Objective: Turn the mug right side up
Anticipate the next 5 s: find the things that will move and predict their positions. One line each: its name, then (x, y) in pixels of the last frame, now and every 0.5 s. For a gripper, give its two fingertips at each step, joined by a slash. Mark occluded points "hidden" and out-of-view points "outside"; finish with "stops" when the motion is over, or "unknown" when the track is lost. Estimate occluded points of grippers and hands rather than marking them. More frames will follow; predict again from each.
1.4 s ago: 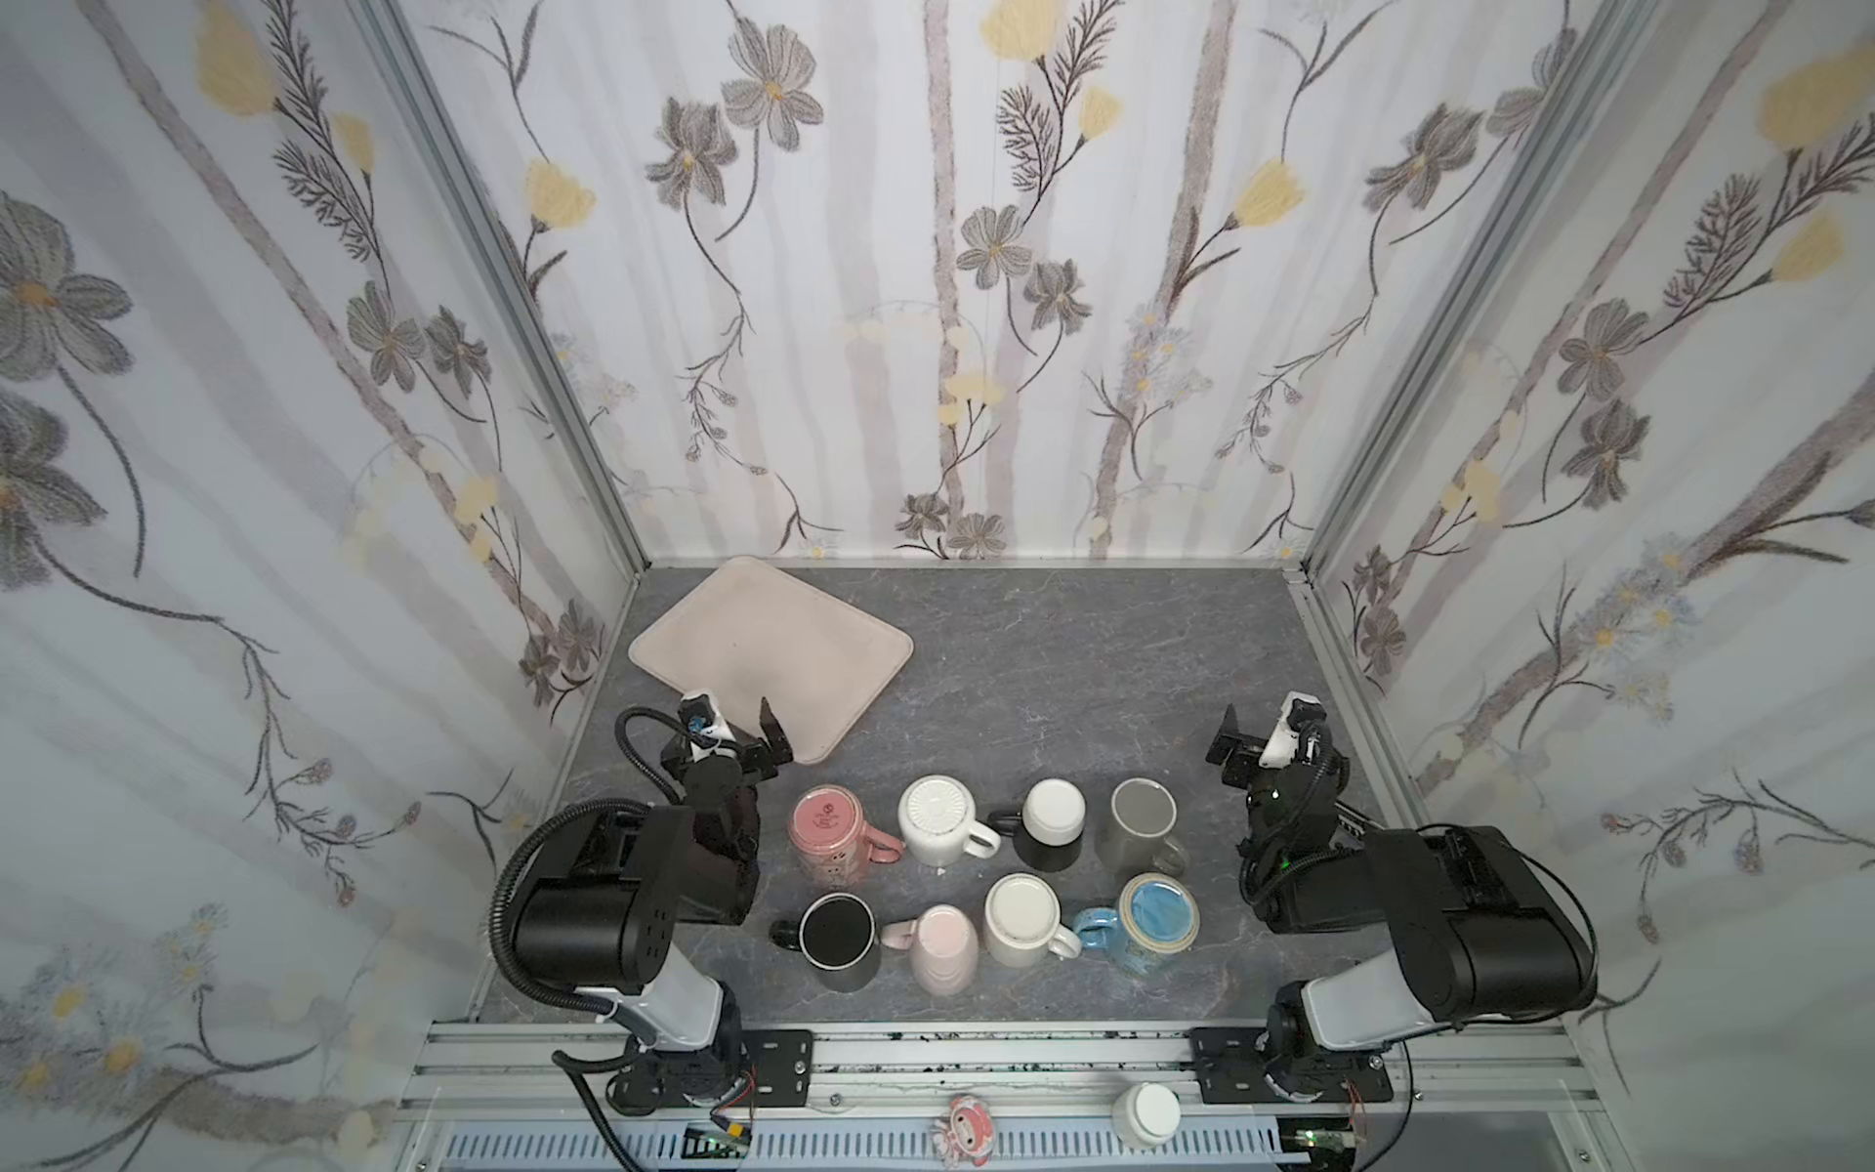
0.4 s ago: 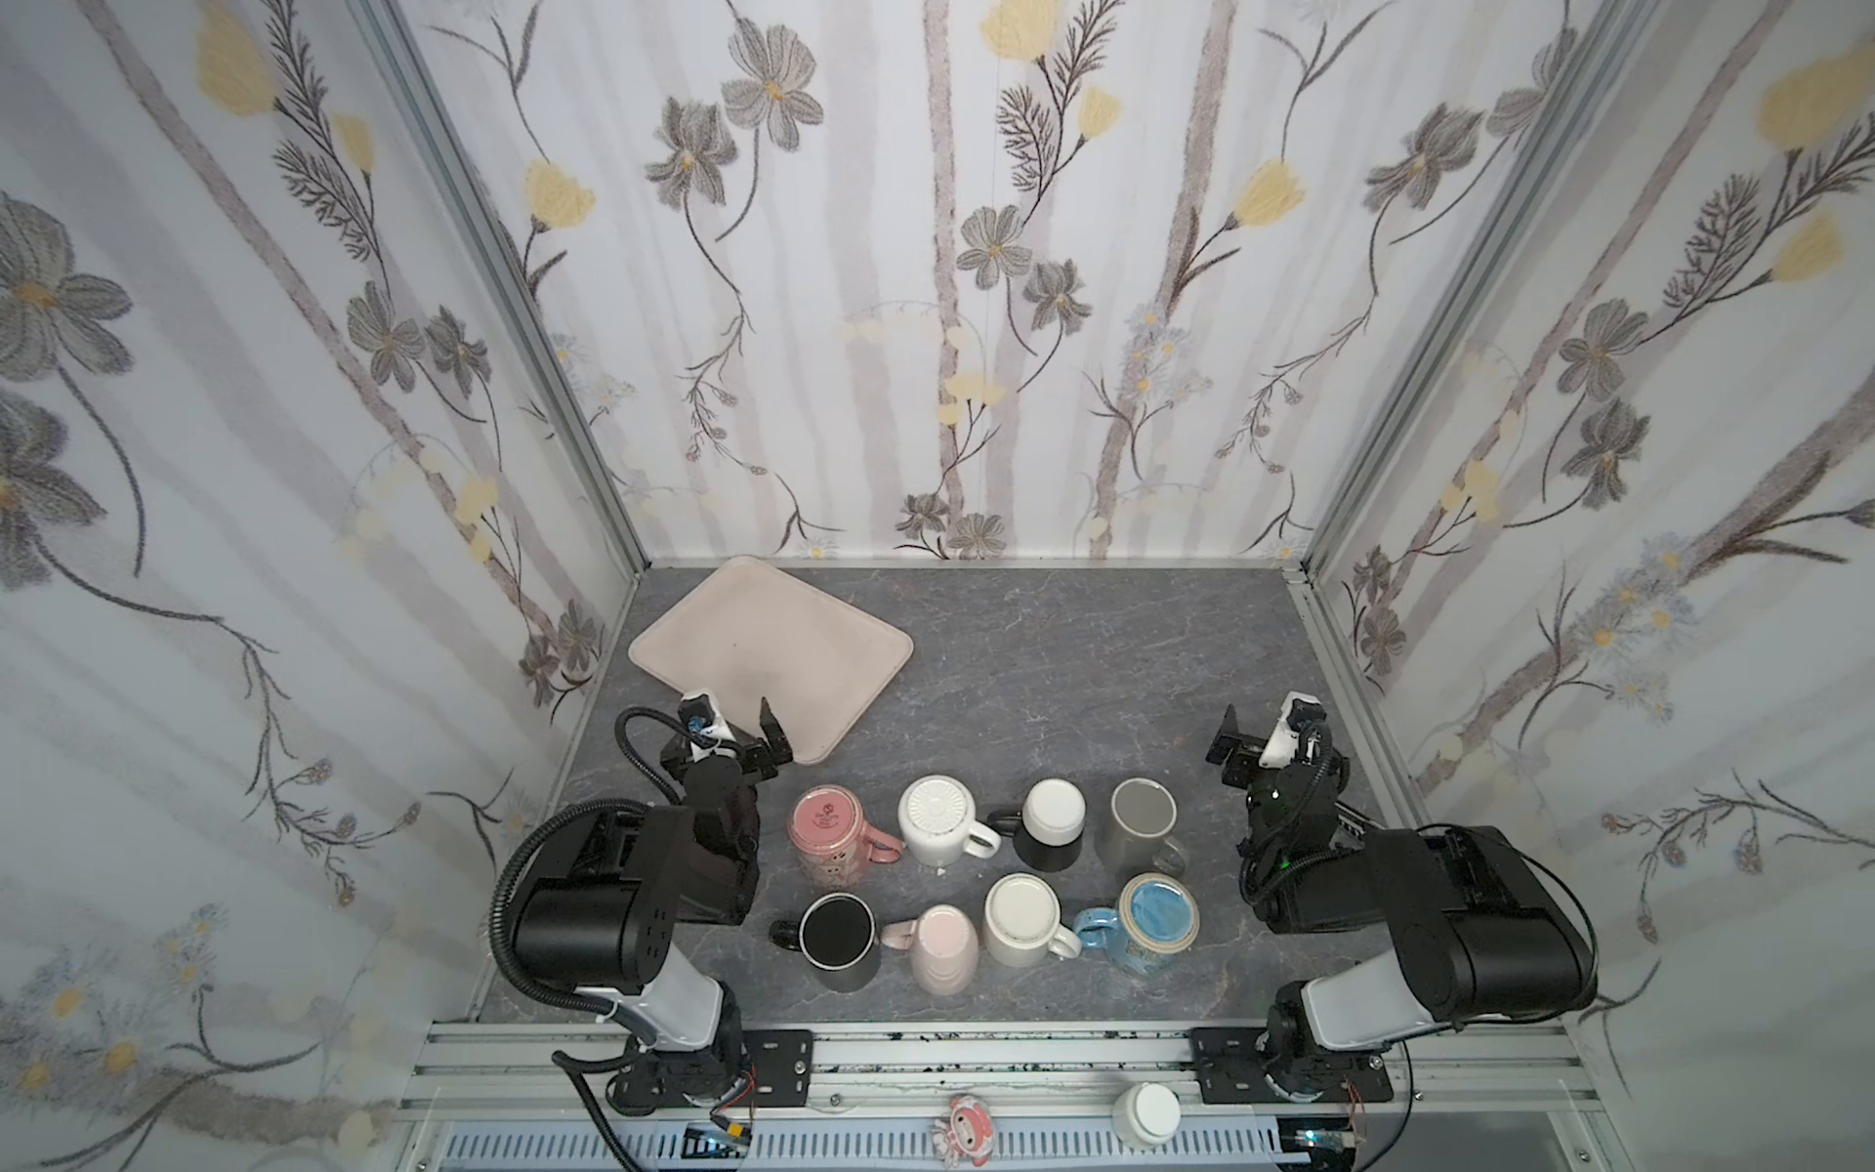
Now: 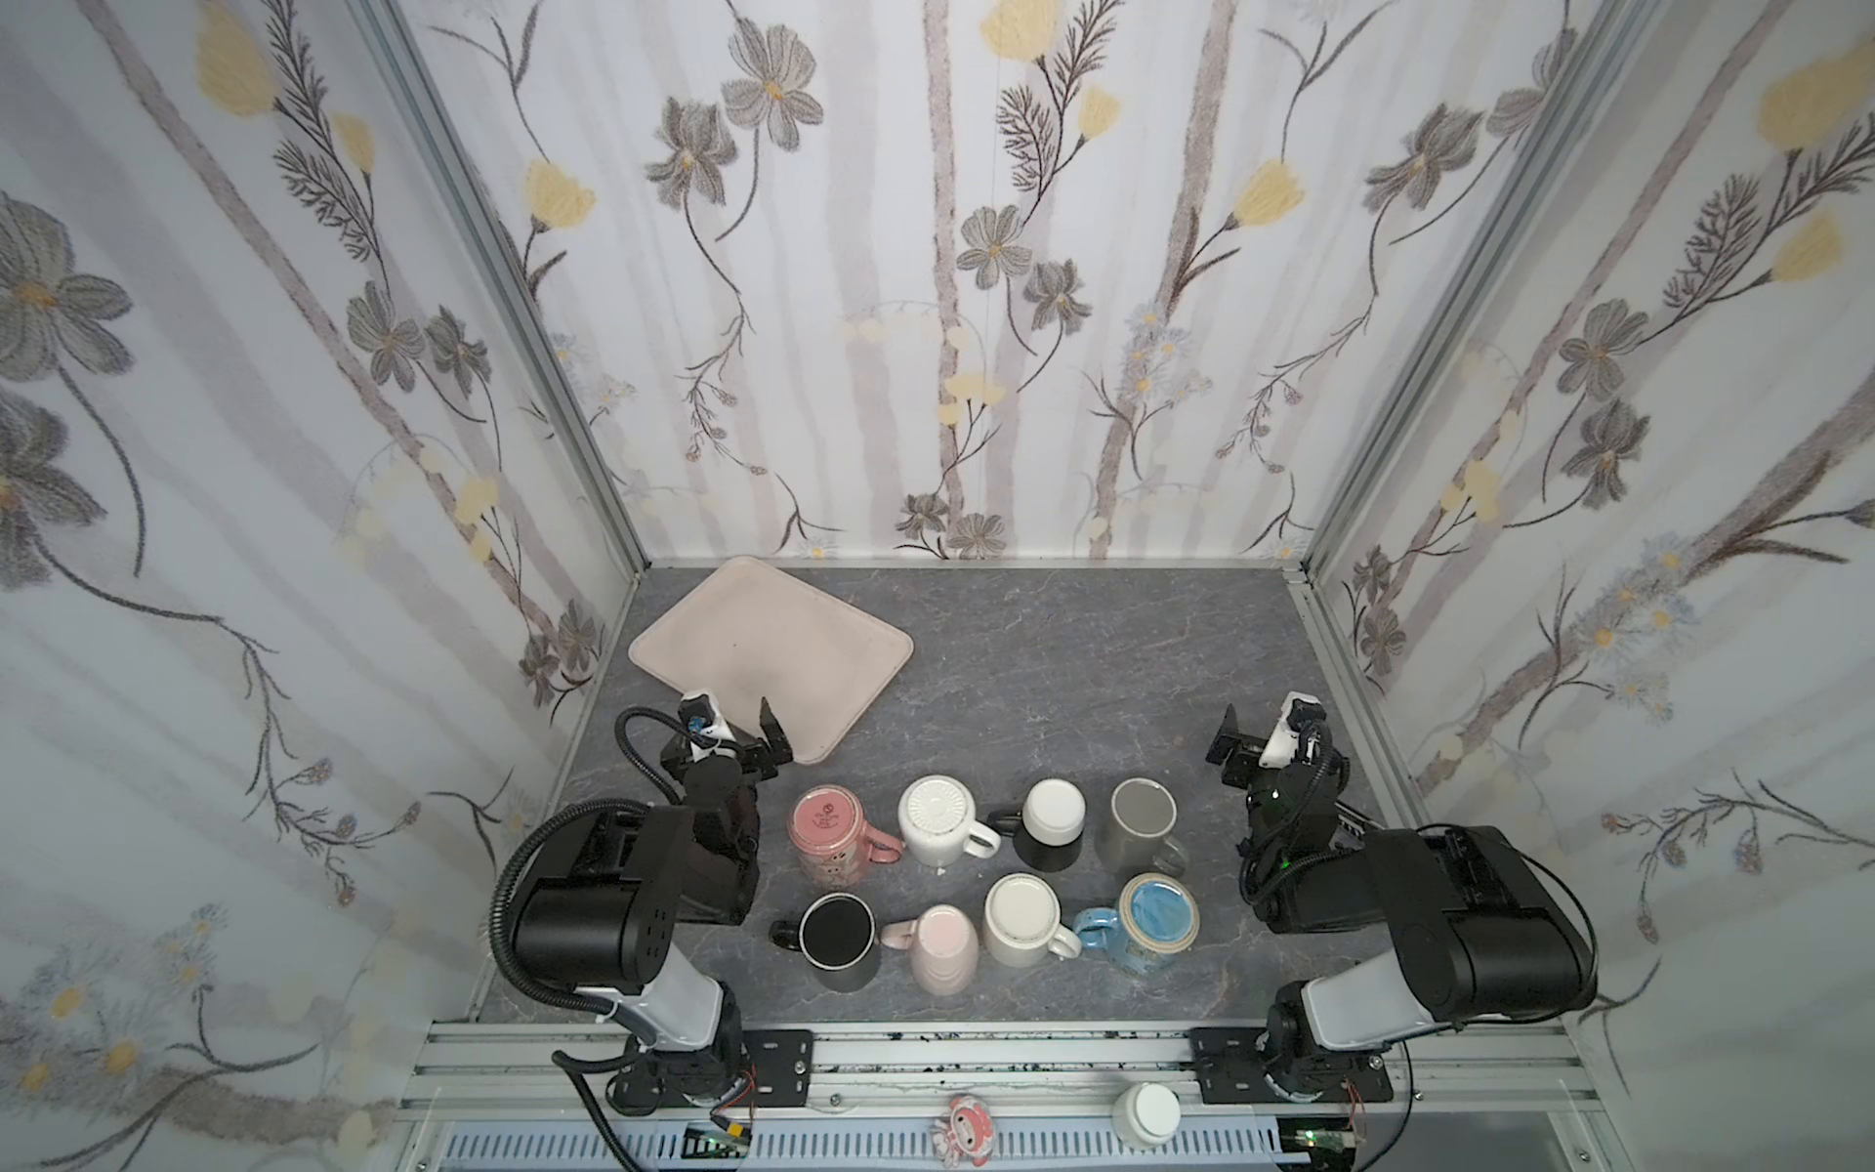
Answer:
beige tray: (770, 659) (770, 659) (770, 659) (770, 659) (770, 659) (770, 659) (770, 659) (770, 659) (769, 662) (793, 681) (865, 692)
left gripper: (697, 703)/(765, 697) (684, 686)/(755, 679) (670, 670)/(746, 660) (659, 659)/(728, 642) (698, 654)/(725, 625) (863, 604)/(889, 613) (903, 635)/(925, 661) (907, 647)/(926, 680) (905, 655)/(920, 682) (933, 661)/(944, 678) (996, 652)/(1006, 666)
right gripper: (1230, 703)/(1292, 706) (1237, 683)/(1298, 685) (1243, 663)/(1305, 664) (1246, 650)/(1300, 645) (1222, 667)/(1243, 640) (1162, 689)/(1174, 657) (1158, 694)/(1170, 661) stops

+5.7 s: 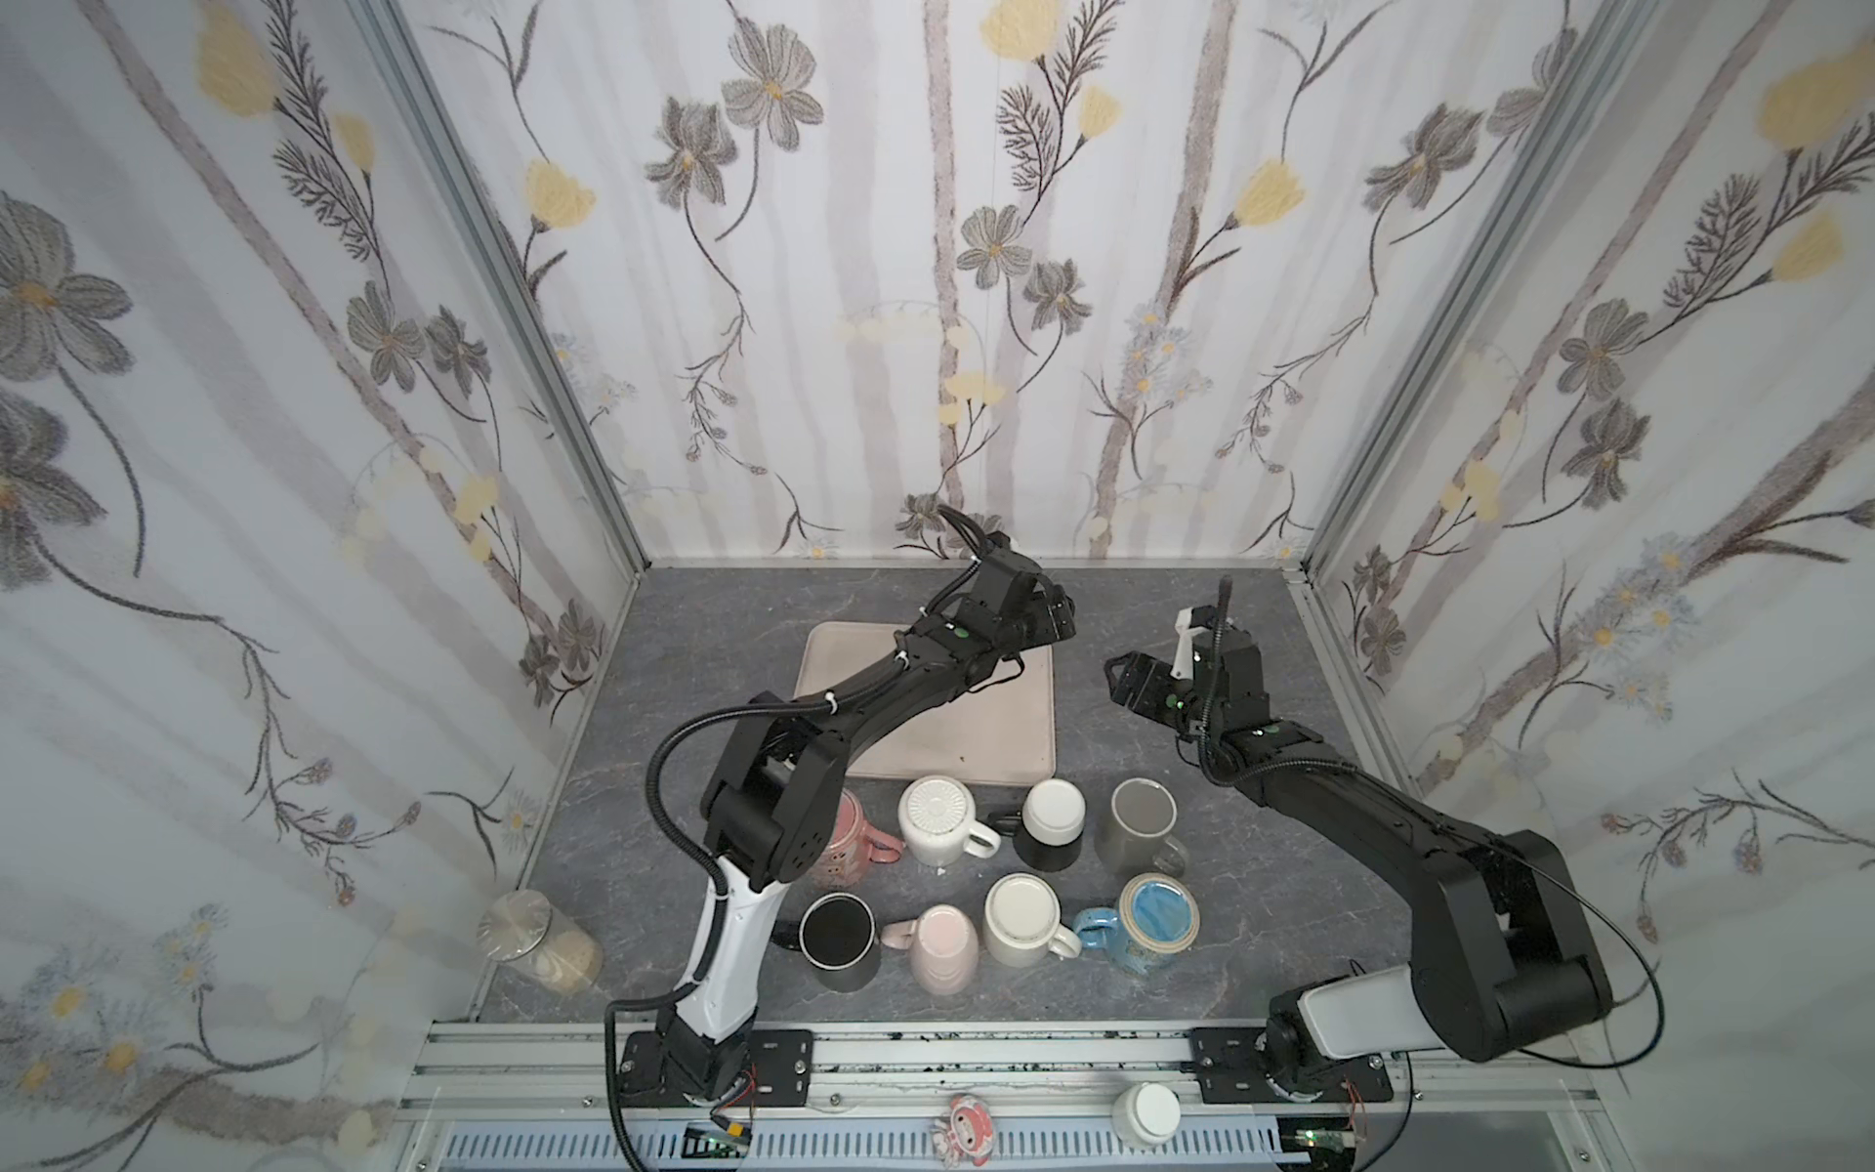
beige tray: (923, 700) (924, 700) (926, 700) (949, 700) (988, 701) stops
left gripper: (1046, 607)/(1072, 630) (943, 645)/(995, 641) (844, 691)/(914, 683) (837, 705)/(910, 698) (835, 709)/(909, 700) (835, 705)/(911, 697) (865, 715)/(937, 713) (916, 734)/(981, 744) (923, 749)/(987, 763) stops
right gripper: (1107, 691)/(1116, 656) (1047, 699)/(1054, 668) (1040, 703)/(1043, 677) (1062, 697)/(1064, 680) (1102, 692)/(1102, 677) (1102, 694)/(1102, 672) (1113, 718)/(1112, 680) (1133, 757)/(1130, 714) (1126, 812)/(1124, 770) (1122, 838)/(1119, 794) (1113, 850)/(1110, 806)

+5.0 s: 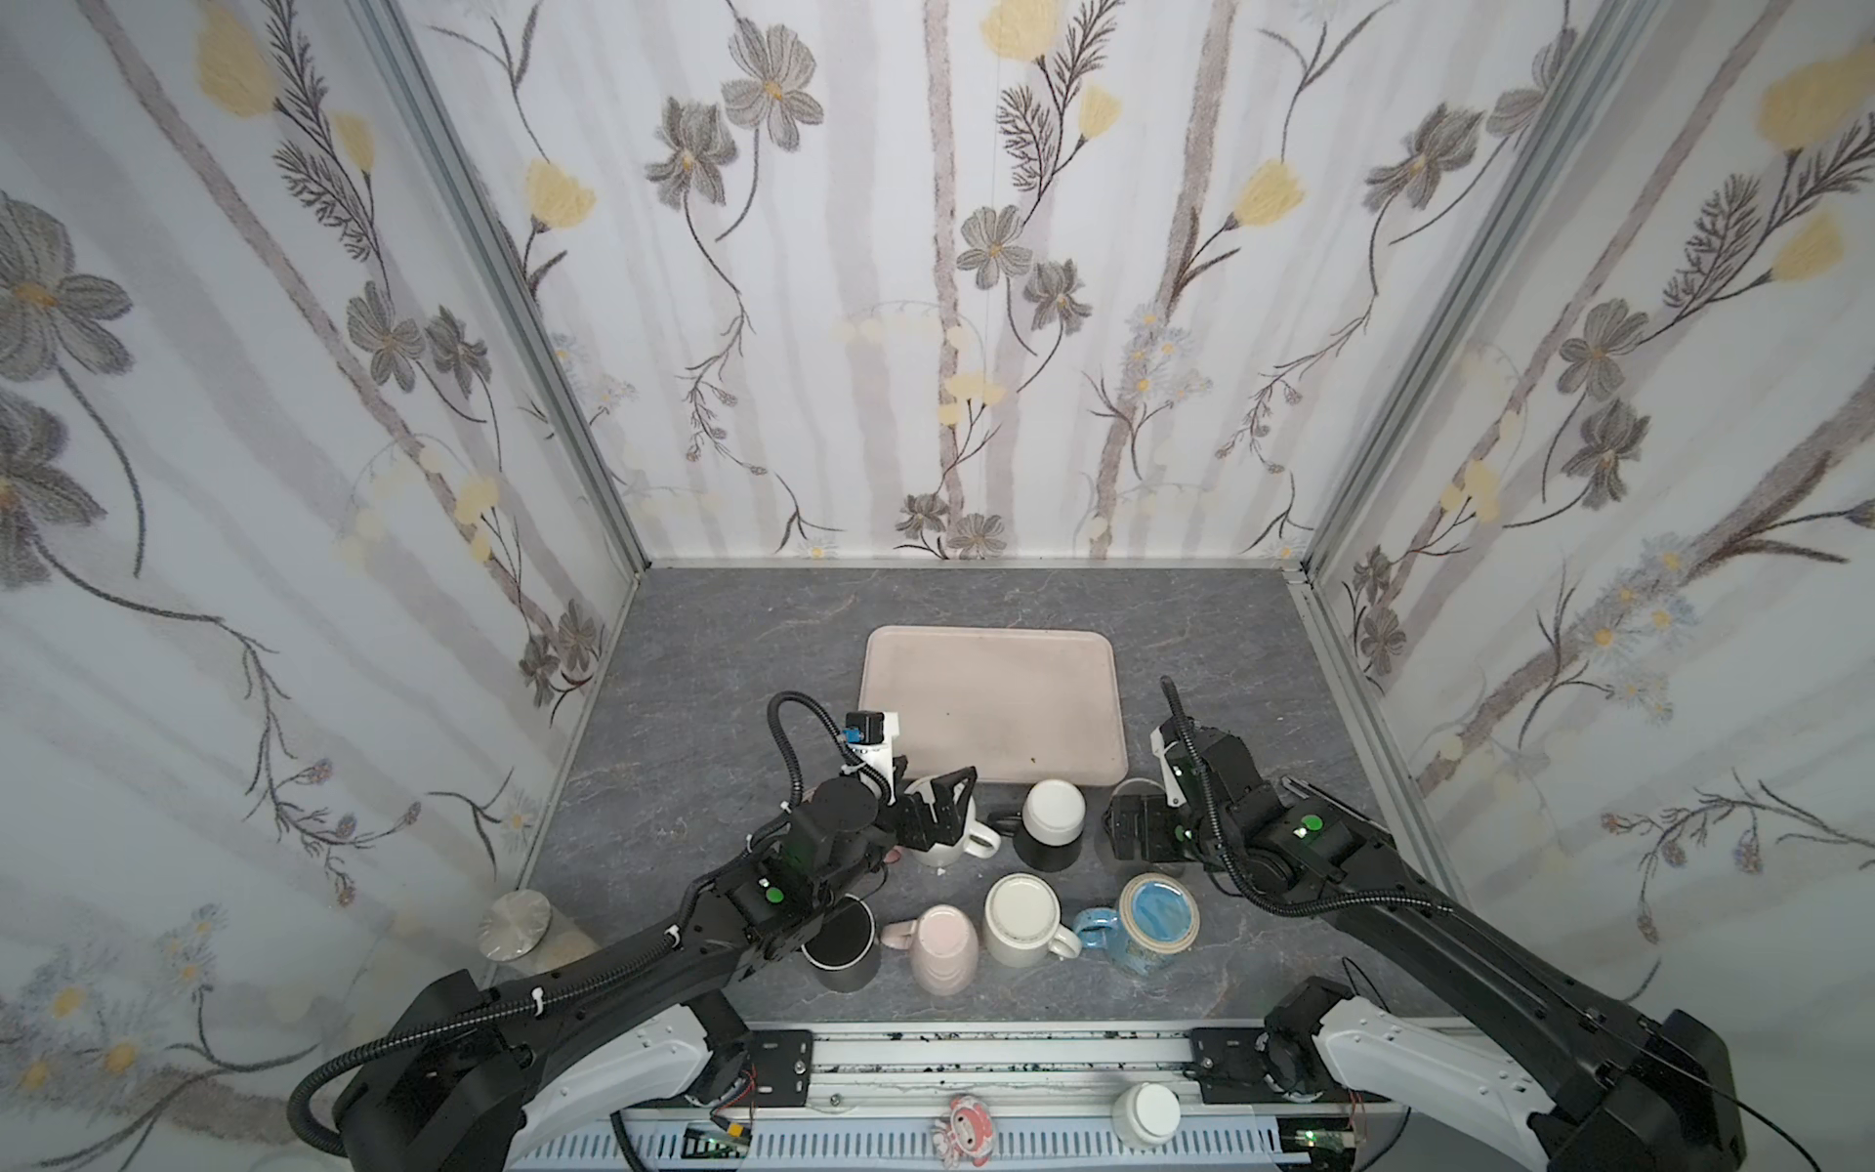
grey mug: (1134, 826) (1113, 826) (1090, 823) (1090, 823) (1090, 821) (1093, 810) stops
right gripper: (1113, 850)/(1110, 806) (1096, 844)/(1090, 800) (1081, 828)/(1075, 786) (1102, 843)/(1096, 801) (1089, 874)/(1080, 838) (1072, 858)/(1065, 819) (1078, 834)/(1067, 791) (1112, 847)/(1103, 804) (1105, 860)/(1096, 823) stops

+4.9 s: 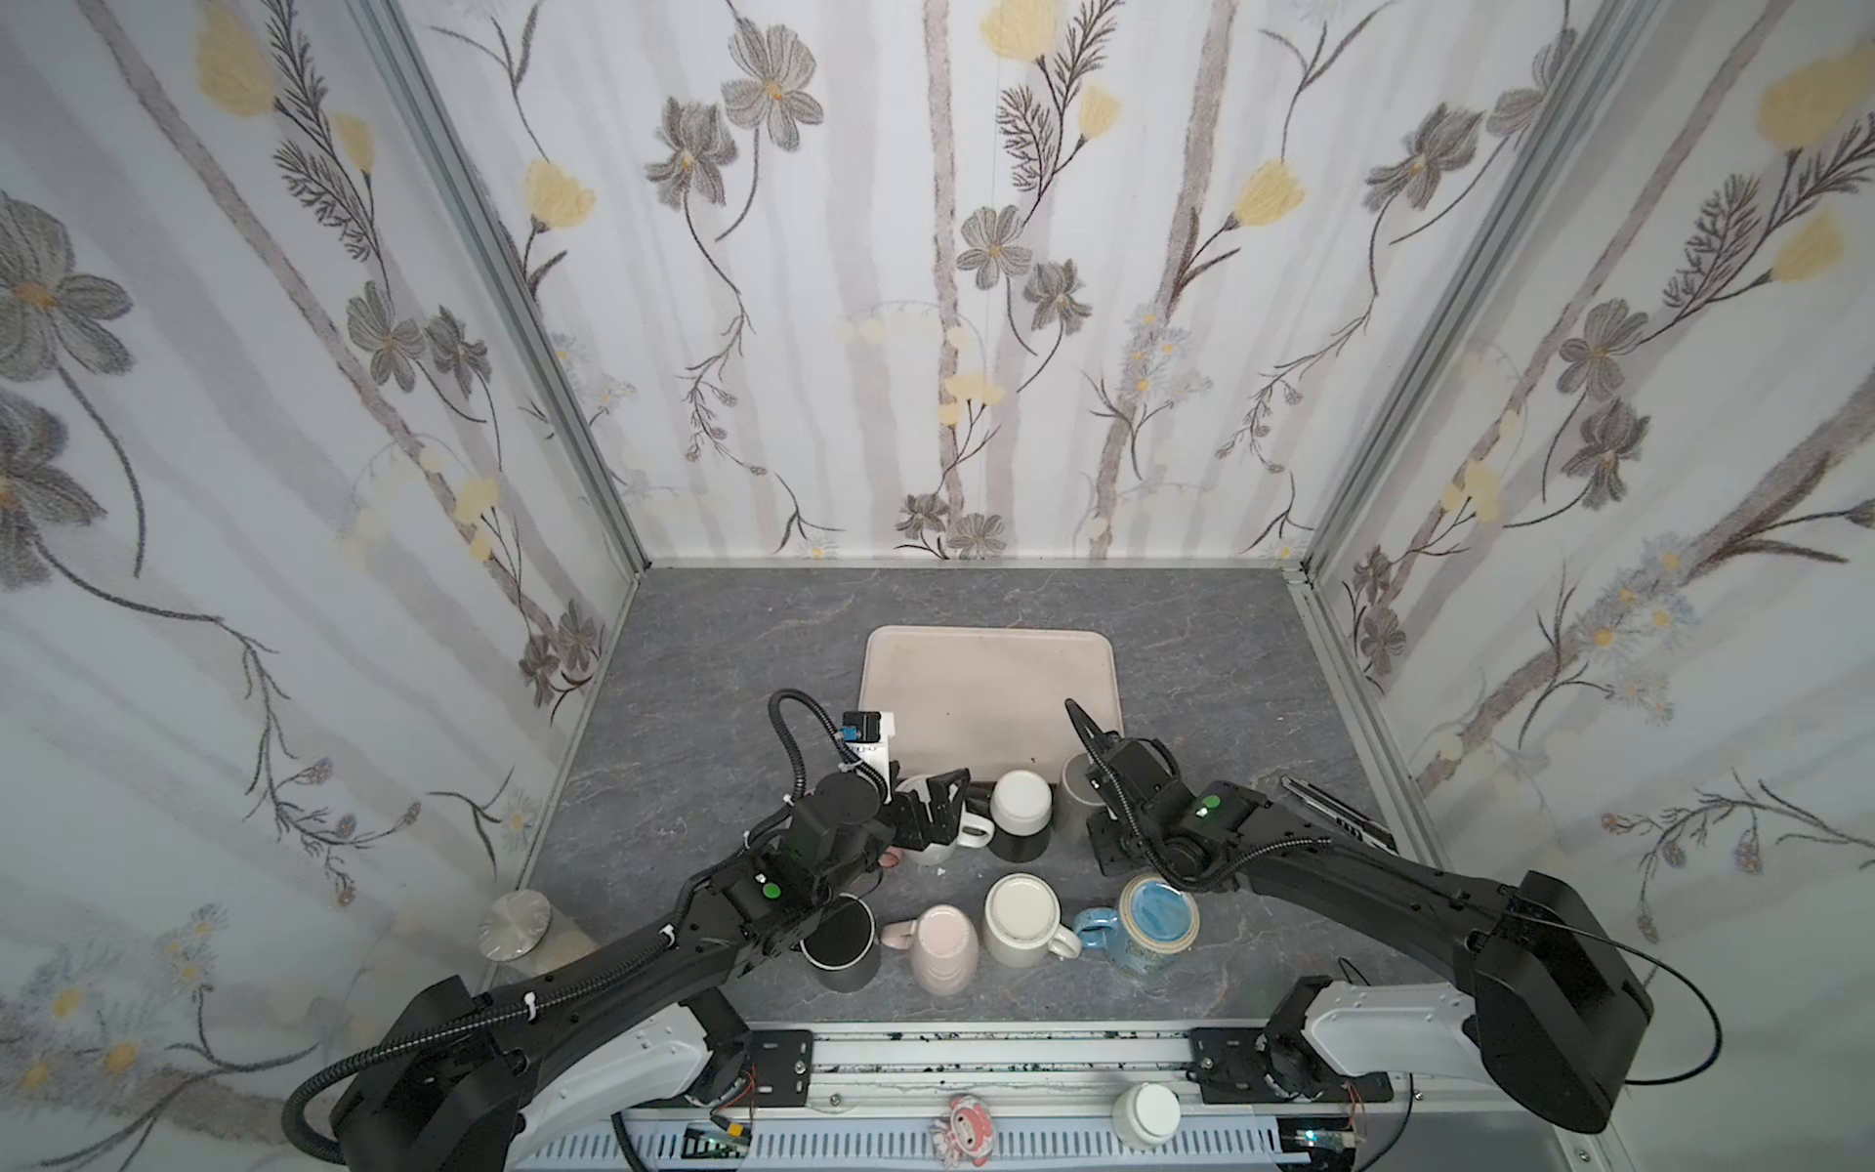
grey mug: (1093, 800) (1102, 791) (1093, 700) (1019, 642) (987, 650) (963, 653) (966, 636) (934, 624) (911, 621) stops
left gripper: (905, 756)/(970, 768) (908, 759)/(973, 771) (923, 741)/(987, 753) (949, 715)/(984, 732) (957, 708)/(976, 721) (964, 700)/(970, 708) (956, 681)/(963, 689) (917, 661)/(929, 667) (894, 650)/(905, 656) stops
right gripper: (1102, 861)/(1096, 832) (1110, 853)/(1105, 835) (1110, 756)/(1107, 741) (1034, 697)/(1028, 686) (1002, 707)/(999, 695) (981, 713)/(983, 700) (1014, 708)/(1024, 693) (1071, 728)/(1086, 713) (1107, 735)/(1122, 724) stops

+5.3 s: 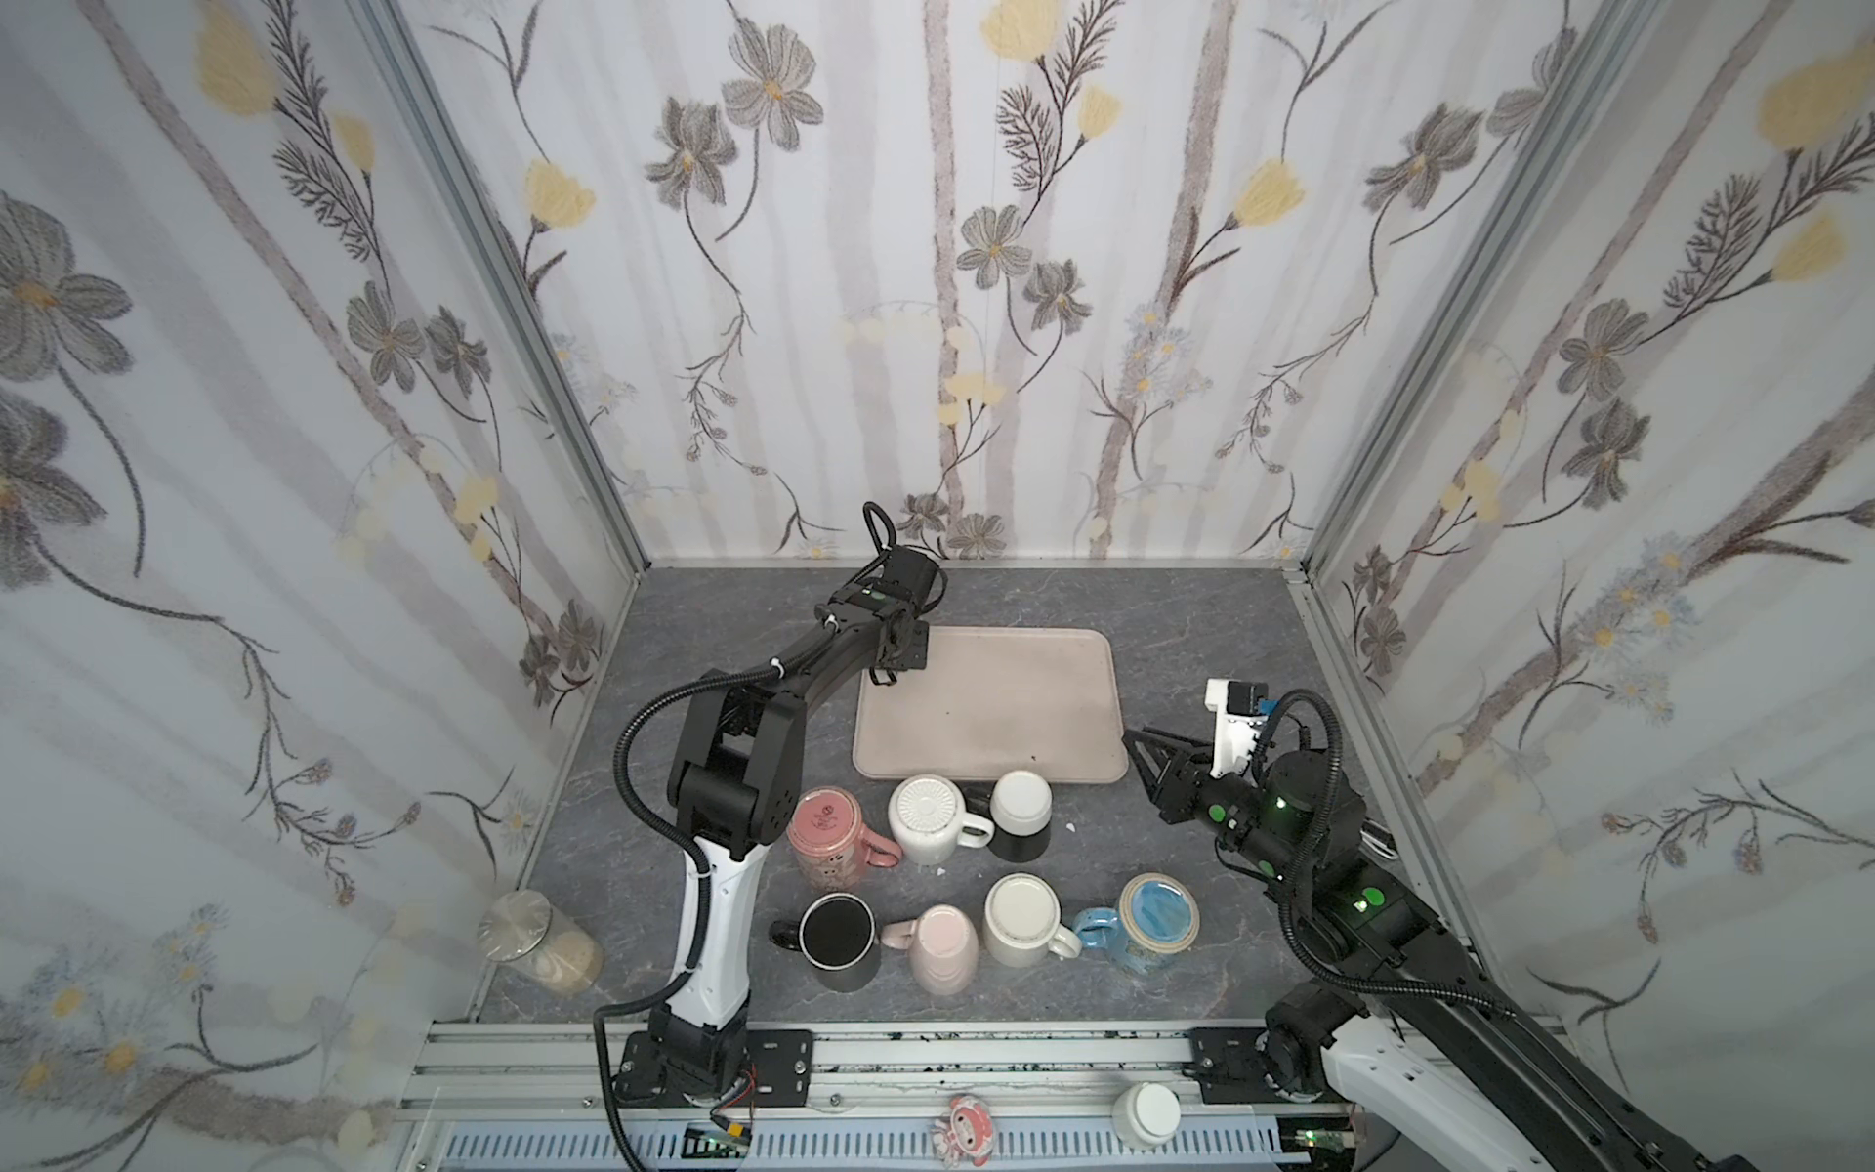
blue butterfly mug: (1145, 923) (1145, 923) (1145, 923) (1145, 923) (1145, 923) (1145, 923) (1145, 923) (1136, 900) (1137, 862) (1140, 837) (1140, 835)
left gripper: (885, 650)/(896, 656) (901, 628)/(930, 629) (924, 615)/(968, 613) (1027, 754)/(1075, 770) (1032, 799)/(1070, 820) (1024, 798)/(1059, 819) (1022, 795)/(1058, 815) (1027, 799)/(1062, 819) (1048, 808)/(1082, 832) (1073, 817)/(1103, 843) (1089, 826)/(1112, 855)
right gripper: (1122, 741)/(1140, 730) (1111, 749)/(1138, 736) (1102, 757)/(1137, 742) (1108, 770)/(1138, 755) (1134, 809)/(1137, 775) (1165, 904)/(1181, 861) (1163, 966)/(1183, 917) (1137, 943)/(1160, 898) (1139, 894)/(1158, 856) (1150, 825)/(1172, 800) (1156, 752)/(1195, 751)

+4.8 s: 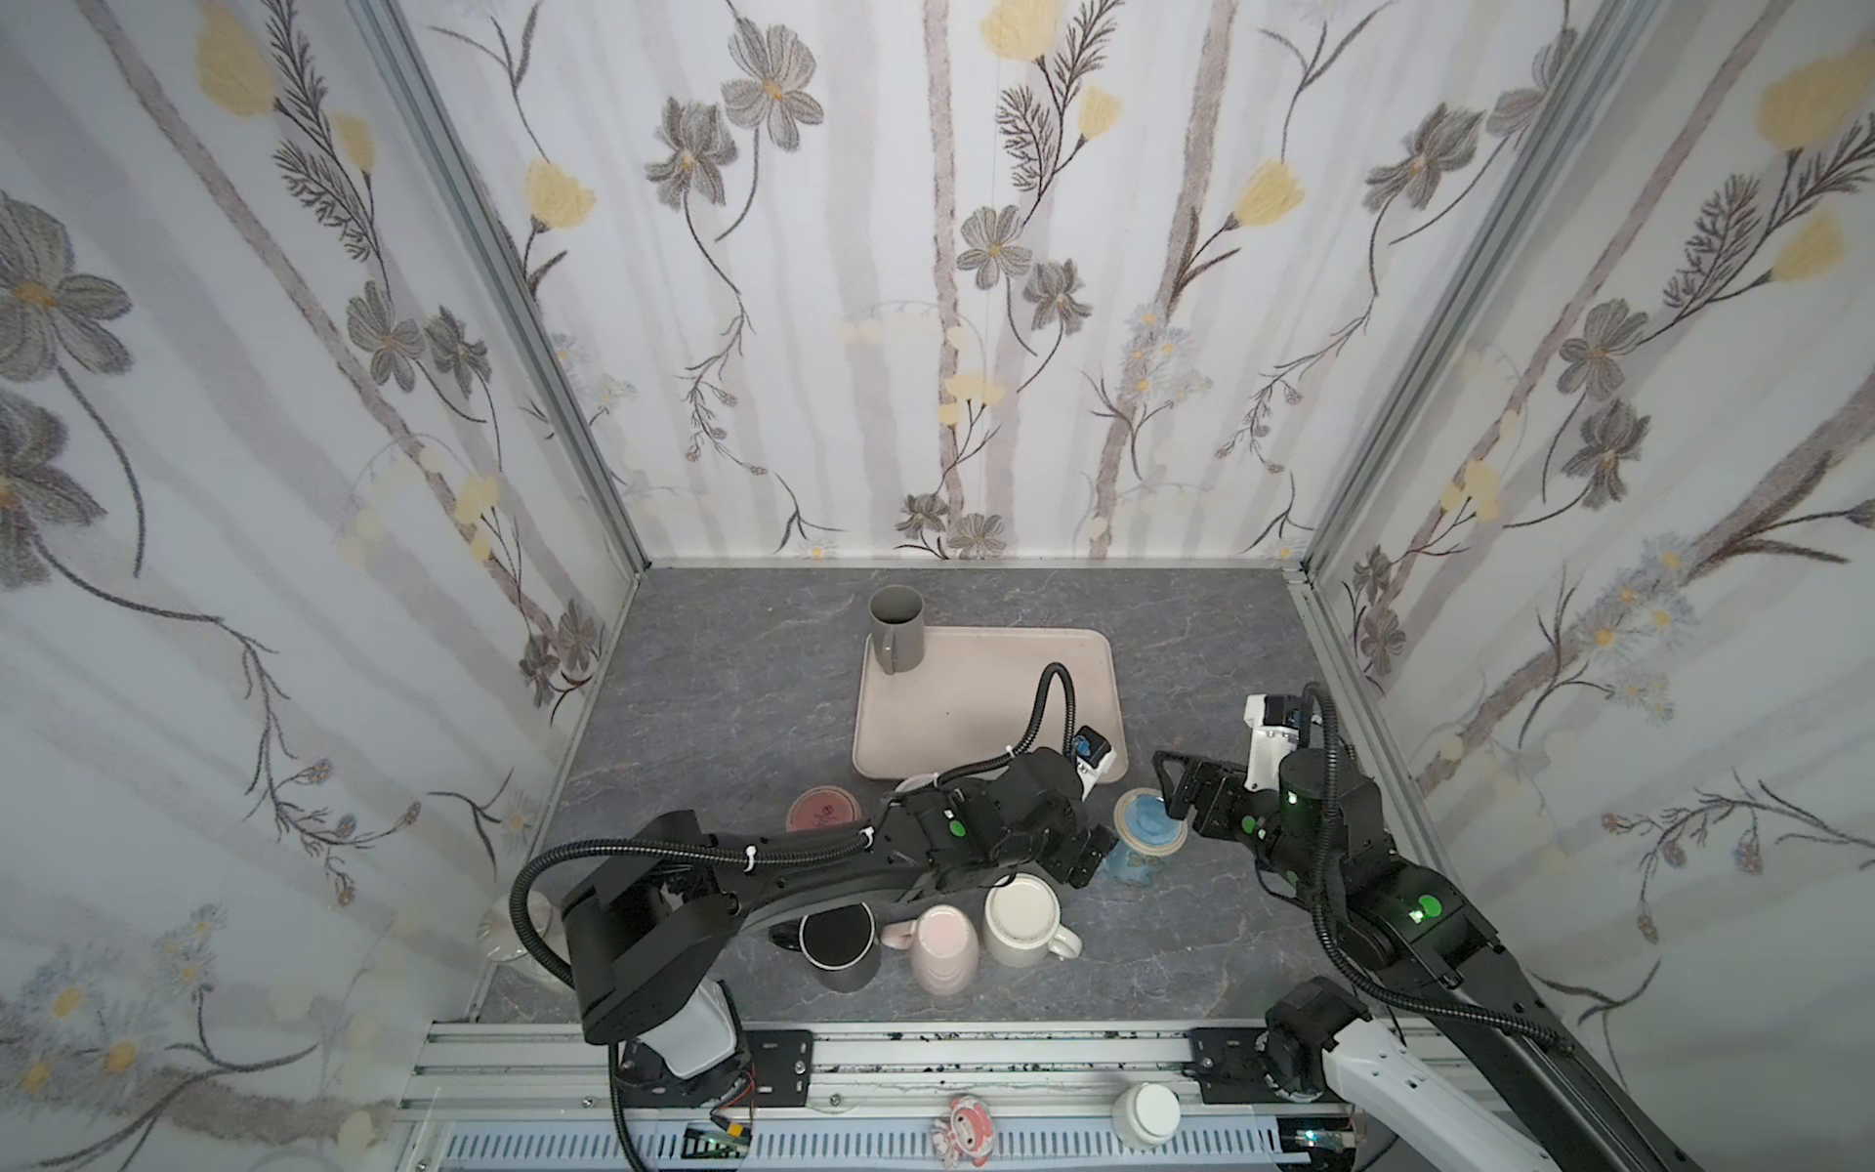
blue butterfly mug: (1140, 835) (1140, 835) (1144, 837) (1148, 835) (1151, 829) (1131, 803) (1105, 691) (1056, 652) (1033, 630) (1025, 617) (1017, 598)
left gripper: (1087, 820)/(1113, 847) (1093, 835)/(1110, 867) (1100, 842)/(1110, 864) (1105, 850)/(1110, 861) (1107, 847)/(1113, 858) (1093, 820)/(1102, 832) (1066, 721)/(1078, 730) (1022, 689)/(1032, 700) (1002, 674)/(1009, 686) (997, 665)/(1003, 677) (993, 650)/(999, 662)
right gripper: (1157, 765)/(1189, 756) (1154, 732)/(1204, 744) (1154, 736)/(1205, 745) (1154, 738)/(1207, 747) (1154, 741)/(1207, 750) (1172, 732)/(1230, 744) (1175, 712)/(1230, 706) (1102, 739)/(1122, 708) (1059, 730)/(1068, 691) (1041, 697)/(1048, 667) (1028, 665)/(1025, 650)

